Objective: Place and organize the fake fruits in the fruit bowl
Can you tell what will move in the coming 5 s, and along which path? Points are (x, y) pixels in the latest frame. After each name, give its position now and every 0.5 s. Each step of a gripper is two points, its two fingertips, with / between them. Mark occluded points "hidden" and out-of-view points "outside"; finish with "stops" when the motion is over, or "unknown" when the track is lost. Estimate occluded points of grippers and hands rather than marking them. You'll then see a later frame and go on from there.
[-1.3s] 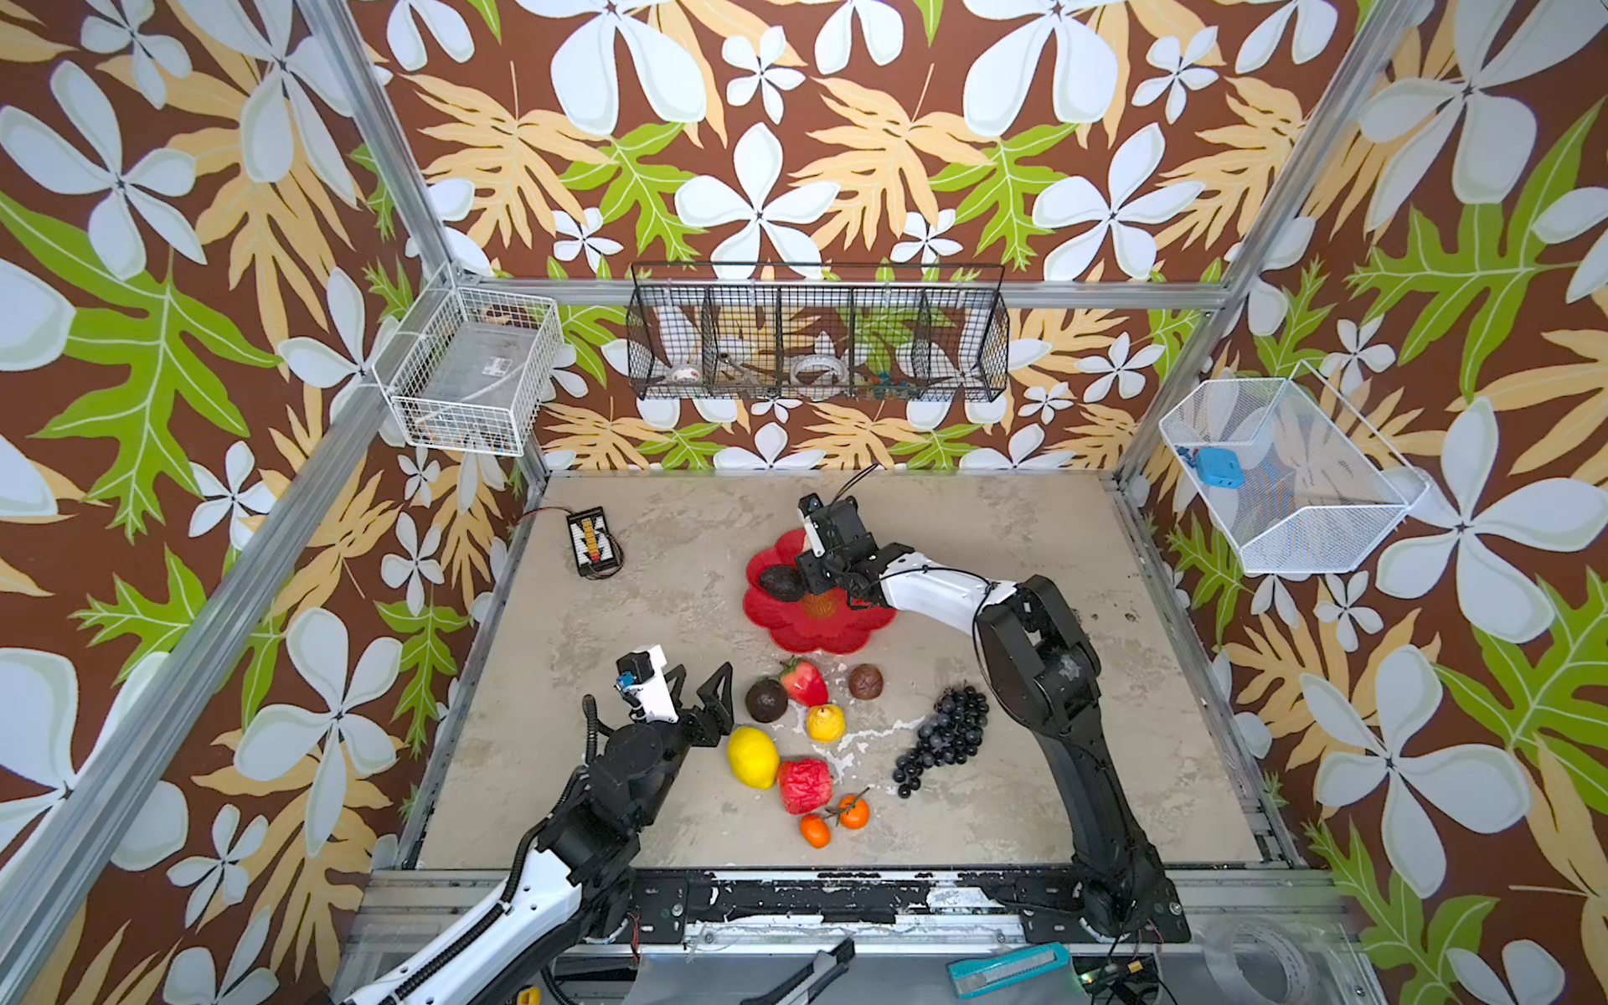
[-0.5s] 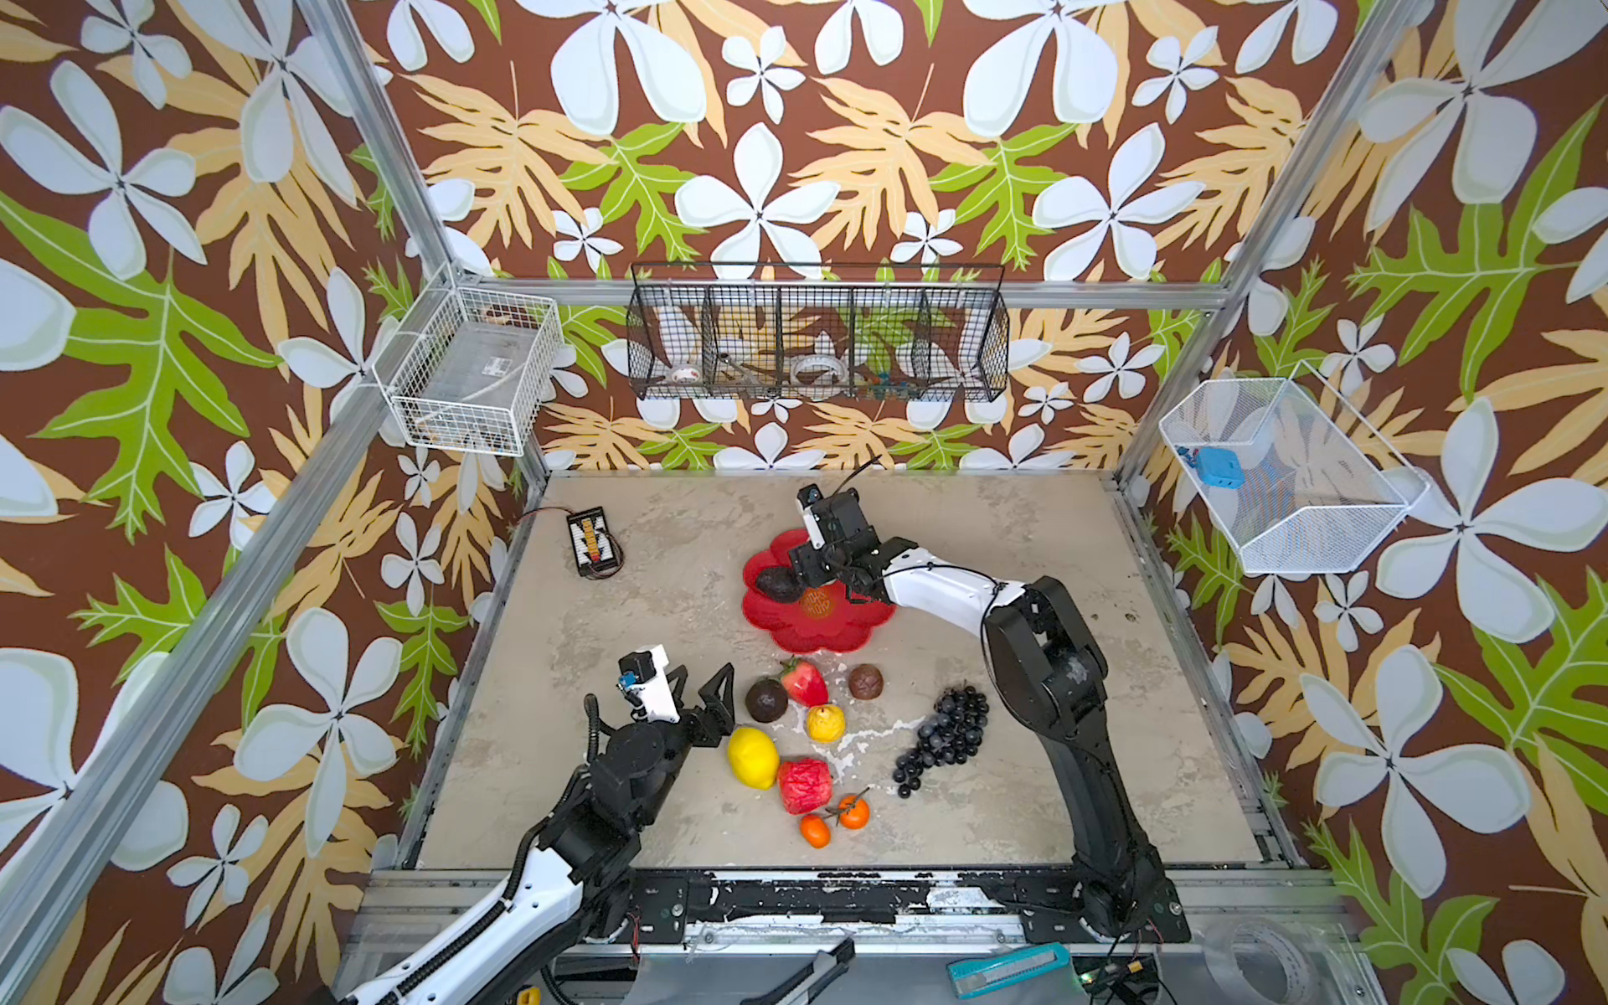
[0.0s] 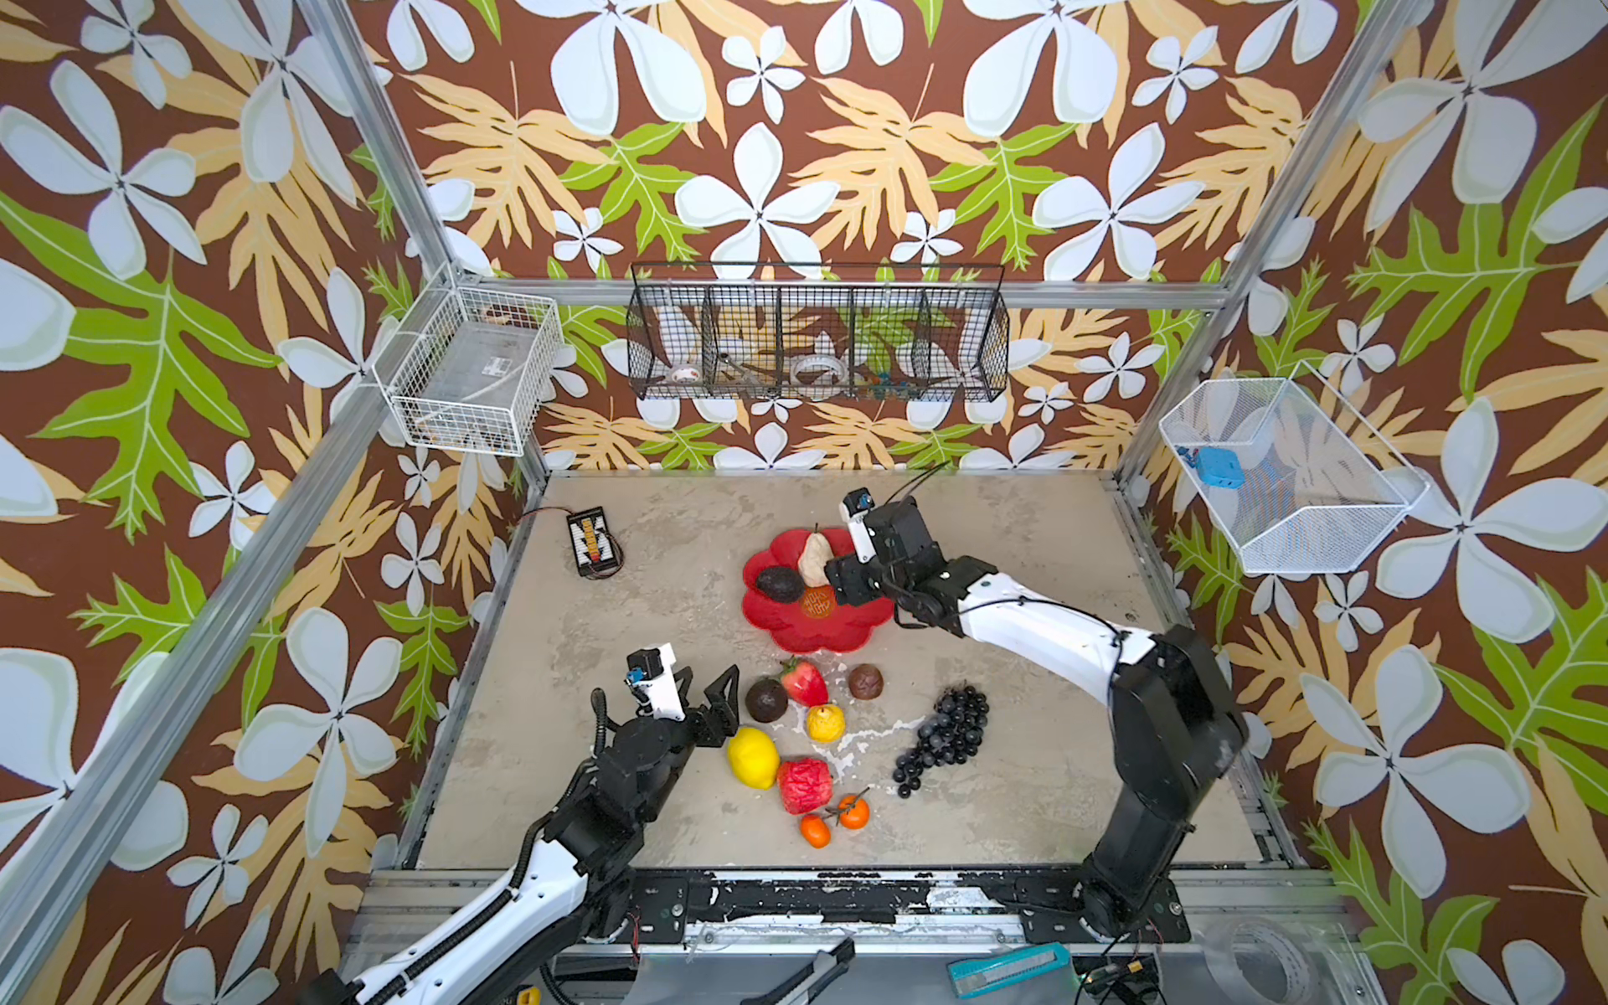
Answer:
small yellow fruit: (824, 724) (824, 724) (824, 724) (824, 724) hidden hidden hidden (847, 585) stops
robot's right gripper: (825, 571)/(867, 555) (844, 668)/(886, 655) (831, 703)/(873, 688) (812, 712)/(833, 702) (817, 708)/(820, 706) (820, 704)/(822, 704) (828, 618)/(829, 617) (839, 561)/(841, 560) (837, 558)/(838, 558) (842, 555)/(844, 554) (836, 555)/(850, 553)

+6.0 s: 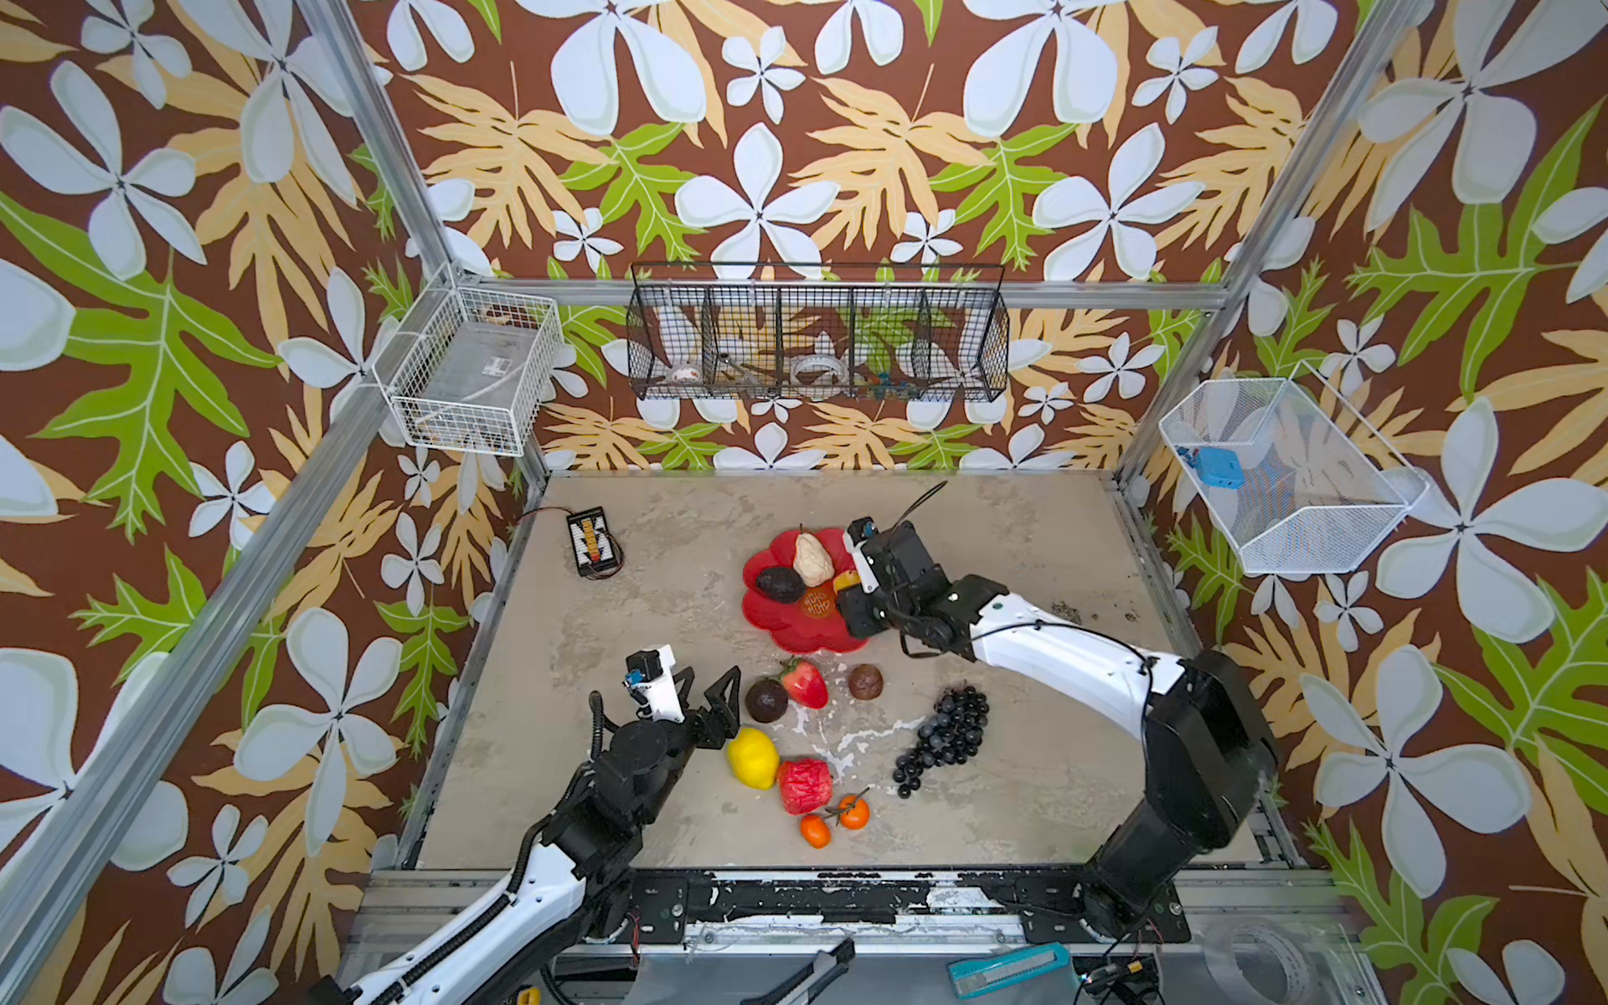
red apple: (804, 784) (804, 784) (804, 784) (804, 784) hidden hidden hidden (857, 681) (877, 661) stops
robot's left gripper: (693, 670)/(737, 670) (693, 670)/(737, 670) (691, 668)/(735, 668) (690, 670)/(734, 669) (689, 669)/(733, 668) (687, 668)/(731, 666) (688, 669)/(732, 667) (704, 673)/(748, 676) (797, 688)/(827, 704) (855, 695)/(874, 709) (863, 700)/(870, 705)
robot's right gripper: (836, 604)/(866, 593) (828, 733)/(864, 702) (804, 800)/(839, 752) (790, 782)/(827, 736) (787, 780)/(824, 735) (788, 779)/(823, 739) (799, 764)/(828, 733) (833, 679)/(867, 668) (866, 645)/(890, 658) (876, 645)/(889, 667) (869, 650)/(881, 673)

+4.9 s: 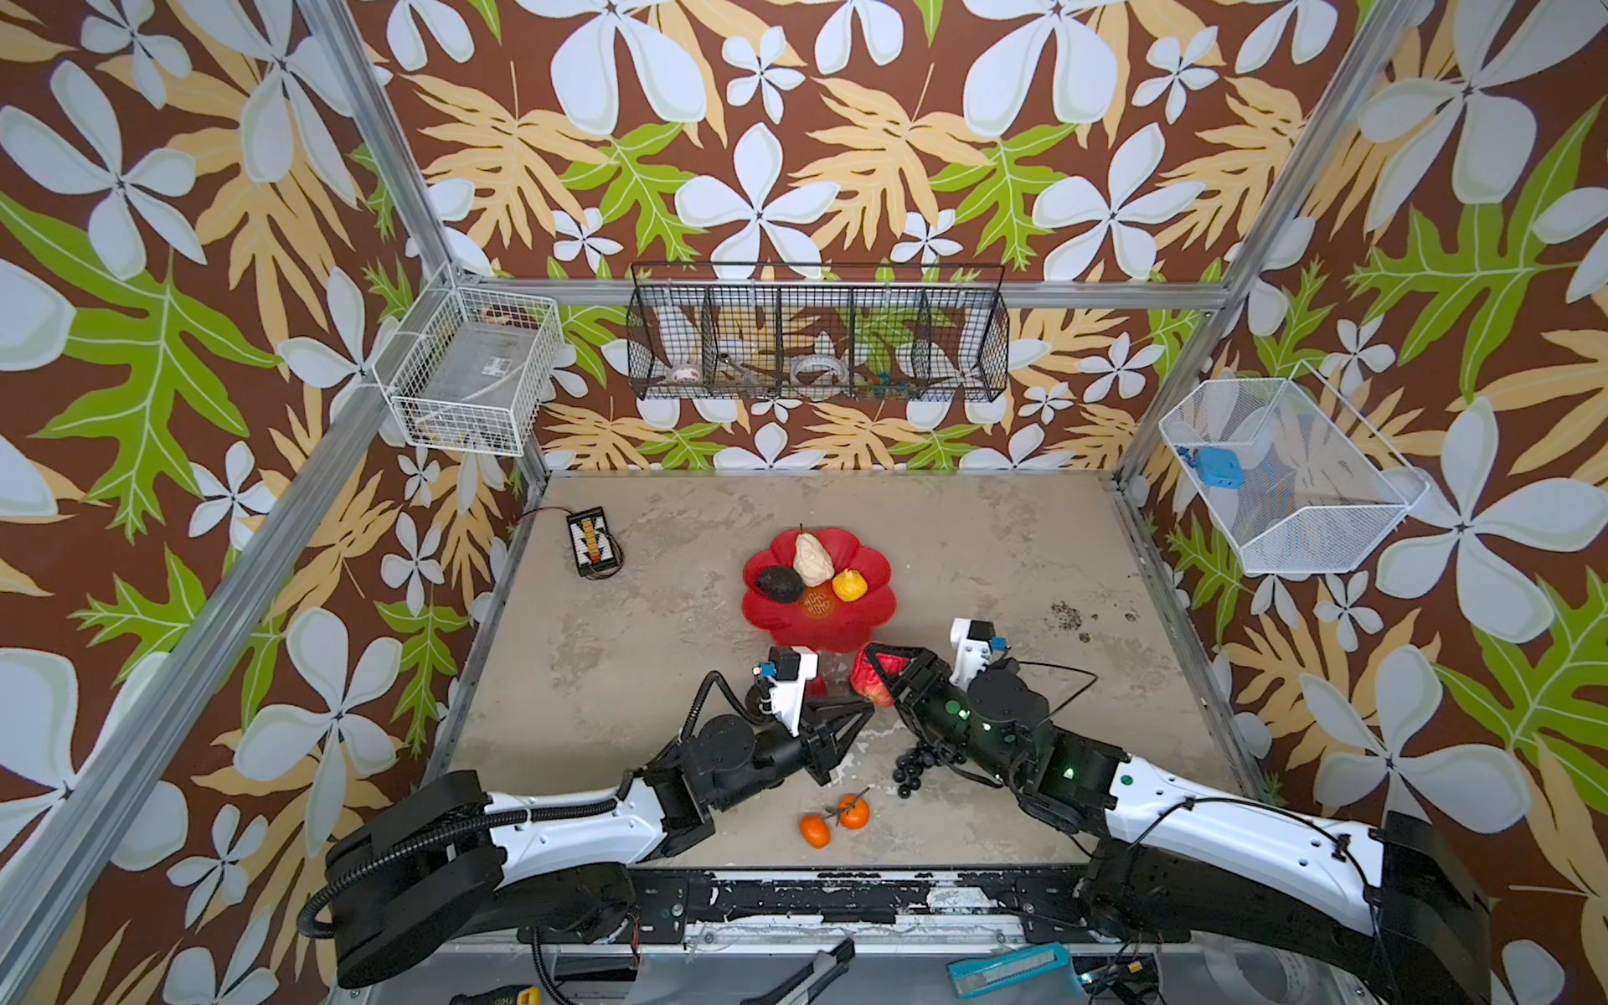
red apple: (877, 673) (874, 673) (874, 670) (868, 667) (835, 636) hidden hidden hidden hidden hidden (822, 595)
robot's left gripper: (863, 700)/(872, 707) (863, 700)/(868, 704) (865, 698)/(868, 700) (863, 695)/(865, 696) (817, 662)/(820, 663) (831, 631)/(834, 632) (832, 615)/(834, 616) (825, 611)/(828, 611) (827, 599)/(831, 600) (825, 599)/(828, 600) (822, 587)/(833, 589)
robot's right gripper: (868, 650)/(881, 673) (866, 647)/(878, 670) (865, 647)/(877, 670) (860, 639)/(881, 671) (947, 637)/(992, 659) (998, 677)/(1043, 697) (993, 689)/(1036, 709) (991, 692)/(1032, 712) stops

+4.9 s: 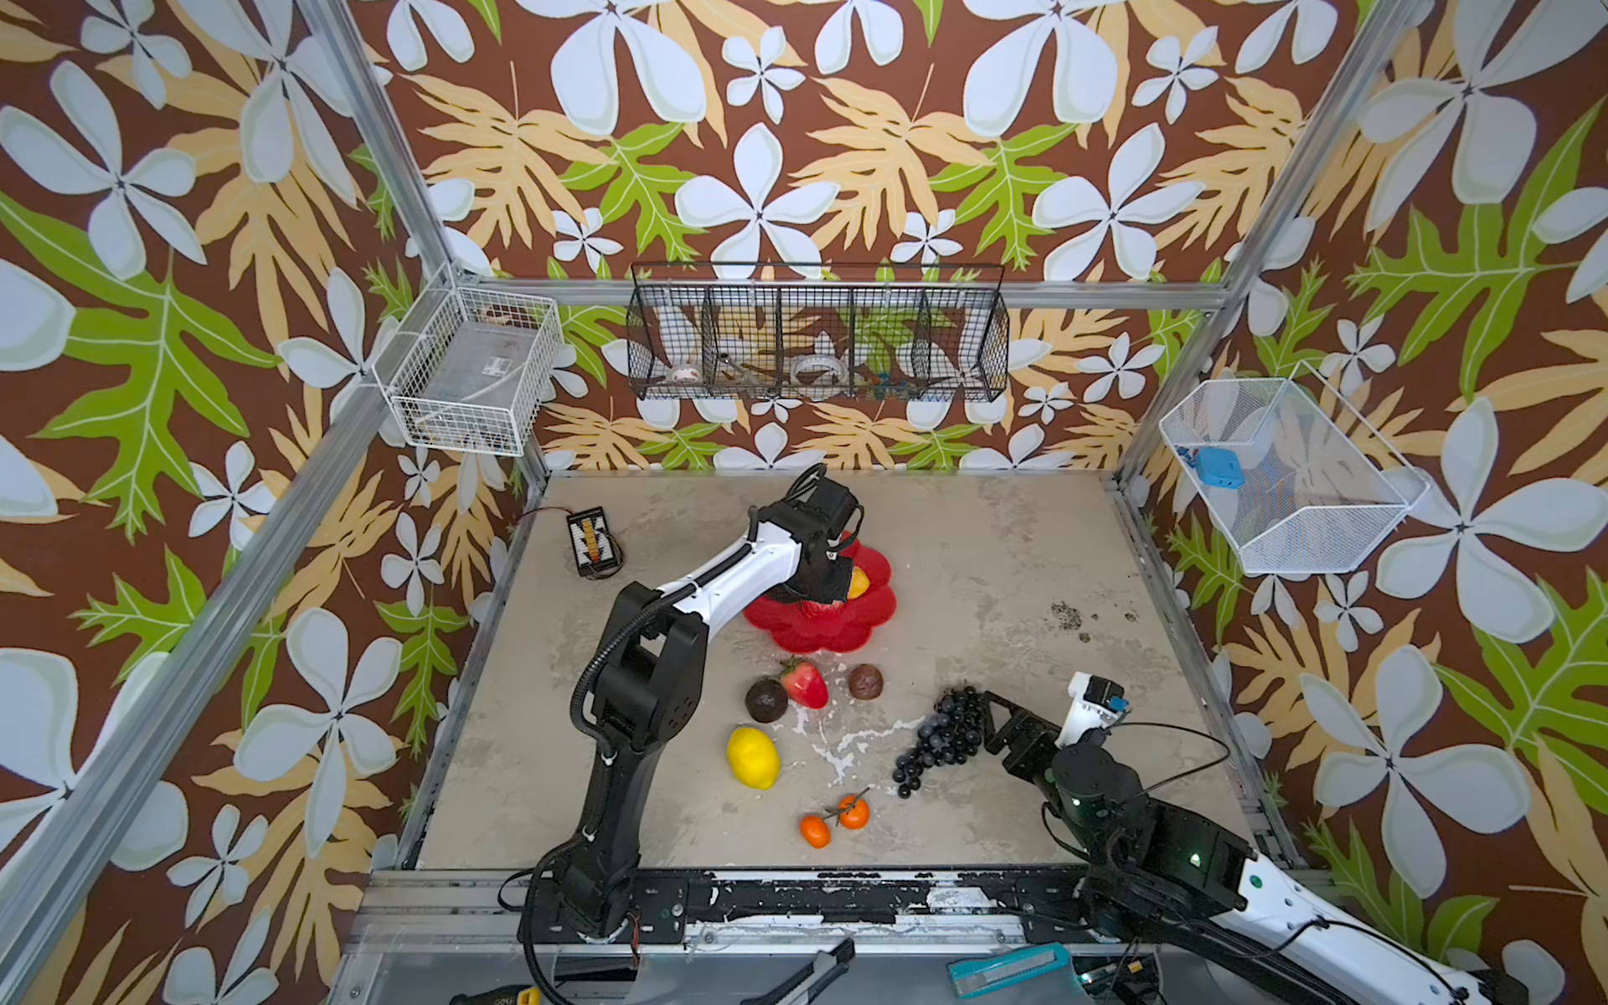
red strawberry: (804, 681) (804, 681) (804, 681) (804, 681) (804, 681) (804, 681) (804, 681) (804, 681) (810, 694) (825, 703) (843, 708)
robot's left gripper: (825, 592)/(833, 594) (818, 578)/(832, 580) (774, 606)/(802, 607) (694, 671)/(728, 670) (689, 679)/(727, 684) (682, 676)/(722, 682) (680, 675)/(720, 681) (679, 676)/(719, 680) (680, 678)/(720, 682) (707, 688)/(743, 692) (770, 683)/(794, 687)
robot's right gripper: (982, 697)/(1023, 717) (976, 699)/(1018, 718) (933, 704)/(983, 707) (852, 721)/(897, 695) (811, 719)/(844, 688) (801, 709)/(828, 681) (799, 703)/(828, 675) (798, 700)/(821, 678) (807, 710)/(828, 689) (823, 726)/(845, 704) (843, 728)/(867, 707)

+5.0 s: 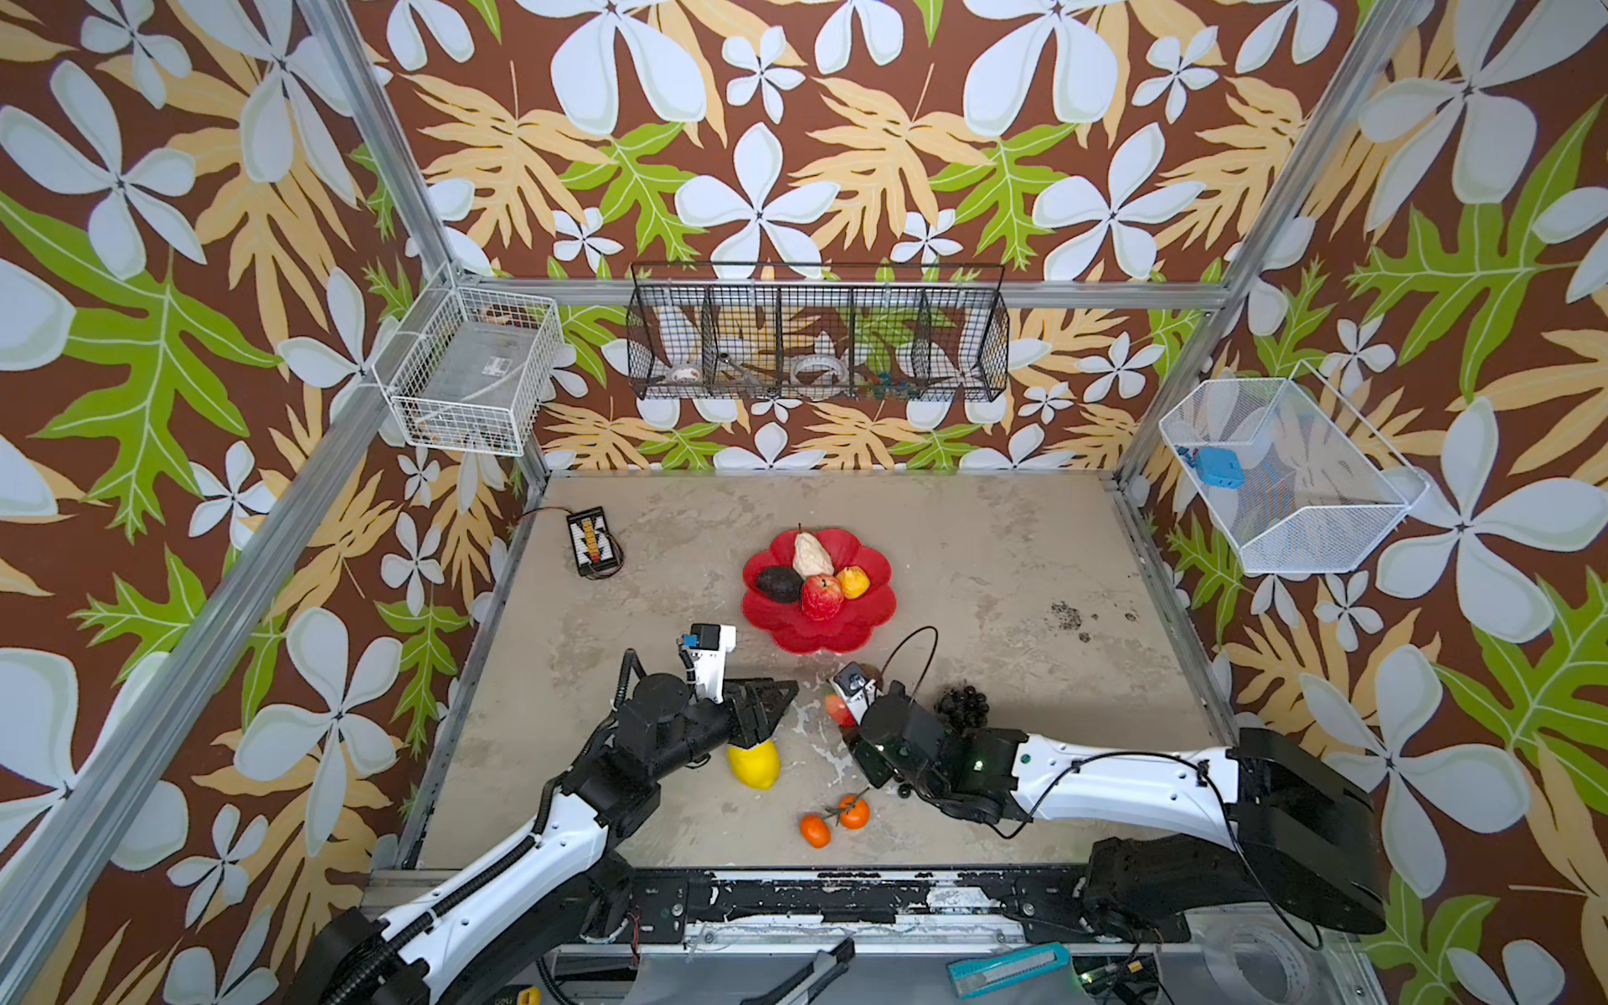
red strawberry: (844, 709) (823, 730) (819, 734) (819, 733) (815, 719) (798, 637) (781, 570) hidden (774, 606) stops
robot's left gripper: (774, 682)/(796, 686) (796, 695)/(812, 698) (801, 701)/(810, 702) (806, 703)/(809, 704) (808, 698)/(810, 698) (792, 609)/(796, 609) (779, 532)/(783, 531) (774, 572)/(778, 571) (769, 590)/(772, 590) stops
robot's right gripper: (843, 729)/(867, 707) (826, 752)/(848, 726) (819, 754)/(842, 728) (818, 753)/(841, 727) (819, 754)/(854, 717) (879, 717)/(925, 689) (919, 725)/(967, 703) stops

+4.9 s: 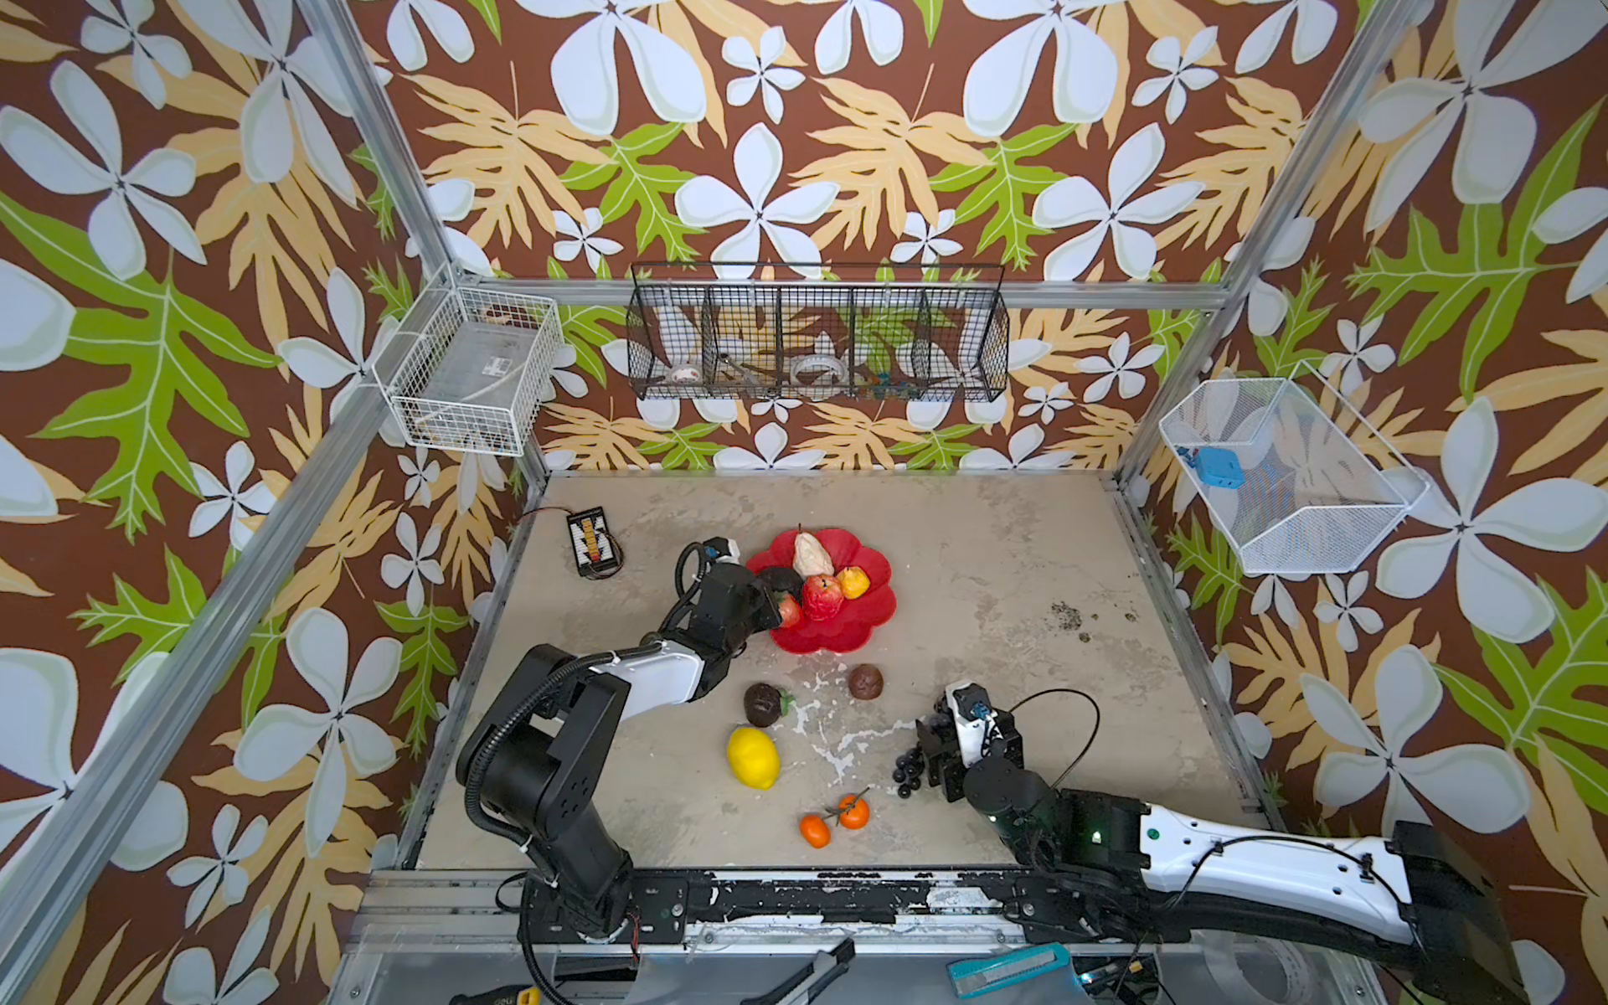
robot's left gripper: (761, 590)/(769, 588) (754, 582)/(766, 578) (715, 646)/(742, 639) (729, 679)/(762, 672) (740, 706)/(767, 700) stops
robot's right gripper: (917, 724)/(966, 703) (916, 725)/(965, 704) (879, 733)/(924, 707) (825, 724)/(863, 706) (806, 706)/(834, 702) (787, 701)/(805, 700) (785, 698)/(799, 698) (781, 698)/(790, 698) stops

